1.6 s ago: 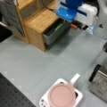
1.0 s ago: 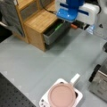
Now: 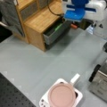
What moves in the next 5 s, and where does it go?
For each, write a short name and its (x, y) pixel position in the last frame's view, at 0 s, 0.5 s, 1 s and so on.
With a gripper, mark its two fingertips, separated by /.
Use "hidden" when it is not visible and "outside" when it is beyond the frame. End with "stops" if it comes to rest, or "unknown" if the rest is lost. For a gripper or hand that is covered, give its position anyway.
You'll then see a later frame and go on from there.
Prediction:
black-framed glass oven door: (105, 54) (105, 54) (105, 54) (105, 54) (105, 54) (105, 54) (105, 54) (105, 54) (105, 52) (102, 50) (98, 50)
gripper: (77, 23)/(92, 26) (92, 24)/outside outside outside outside outside outside outside outside (104, 40)/outside (95, 40)/outside

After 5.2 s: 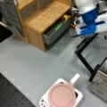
black-framed glass oven door: (97, 50) (95, 50) (95, 51) (94, 52) stops
gripper: (92, 41)/(105, 38) (89, 40)/(102, 37) (85, 36)/(99, 33) (86, 34)/(100, 31) (90, 36)/(104, 33) (94, 40)/outside (95, 42)/outside (98, 45)/outside (101, 46)/outside (105, 49)/outside outside

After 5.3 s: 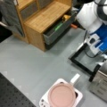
silver oven tray: hidden hidden hidden hidden hidden (105, 62) (105, 61) (104, 59) (103, 58) (102, 58) (102, 58)
gripper: outside outside outside outside outside outside outside (105, 49)/outside (104, 48)/(105, 47) (103, 48)/(105, 45) (97, 50)/outside

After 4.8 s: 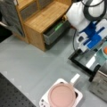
gripper: (99, 49)/outside (96, 50)/outside (95, 46)/(105, 37) (96, 44)/outside (96, 43)/outside (97, 42)/outside (96, 42)/outside (94, 44)/outside (92, 46)/outside (91, 47)/(105, 46) (92, 47)/(105, 47)

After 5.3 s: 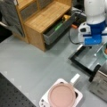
teal bowl: (105, 50) (105, 50) (105, 49) (105, 49) (105, 48) (100, 47) (92, 47) (78, 48) (63, 50) (52, 54) (37, 62)
orange toy carrot: (105, 51) (105, 50) (105, 49) (105, 48) (105, 48) (100, 46) (92, 47) (78, 49) (65, 51) (54, 55) (40, 64)
gripper: (91, 47)/(105, 47) (96, 47)/(102, 47) (99, 47)/(99, 47) (99, 47)/(99, 47) (99, 46)/(99, 46) (93, 43)/(93, 43) (83, 42)/(83, 42) (66, 44)/(66, 44) (53, 45)/(53, 45) (42, 49)/(42, 49) (28, 58)/(28, 58)

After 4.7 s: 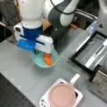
teal bowl: (45, 57) (32, 65) (29, 68) (30, 70) (31, 72) (32, 74) (31, 74) stops
orange toy carrot: (48, 59) (36, 67) (32, 69) (33, 72) (34, 74) (35, 76) (35, 75) stops
gripper: (36, 52)/(36, 52) (24, 60)/(24, 60) (21, 62)/(21, 62) (23, 66)/(23, 66) (24, 68)/(24, 68) (24, 68)/(25, 69) (21, 67)/(29, 71) (19, 65)/(29, 71) (18, 62)/(28, 69) (25, 61)/(35, 68) (38, 60)/(49, 68)

